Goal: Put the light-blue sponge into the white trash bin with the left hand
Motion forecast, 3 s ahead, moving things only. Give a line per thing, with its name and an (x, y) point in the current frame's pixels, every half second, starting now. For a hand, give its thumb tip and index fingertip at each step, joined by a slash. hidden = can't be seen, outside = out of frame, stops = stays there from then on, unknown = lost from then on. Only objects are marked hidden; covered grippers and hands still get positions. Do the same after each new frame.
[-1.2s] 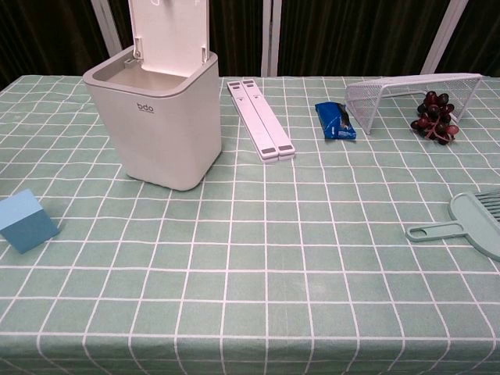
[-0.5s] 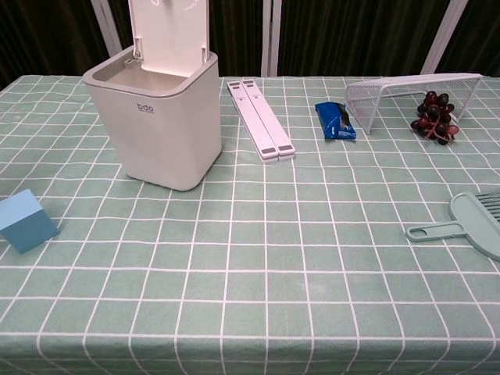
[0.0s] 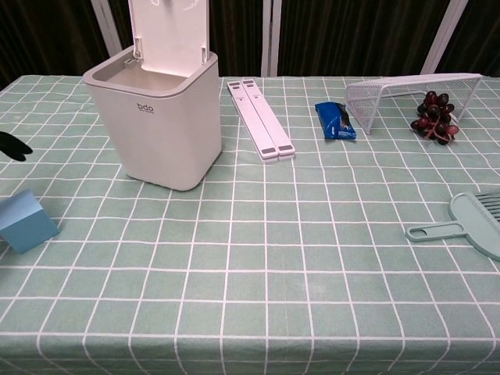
light-blue sponge: (25, 221) (25, 221) (23, 224) (7, 149) (42, 35) (123, 33) (153, 74)
left black robot hand: (0, 215)/(32, 152) (0, 241)/(48, 176) (14, 251)/(48, 201) (5, 206)/(21, 166) outside (120, 26)/(134, 0) (138, 38)/(160, 0)

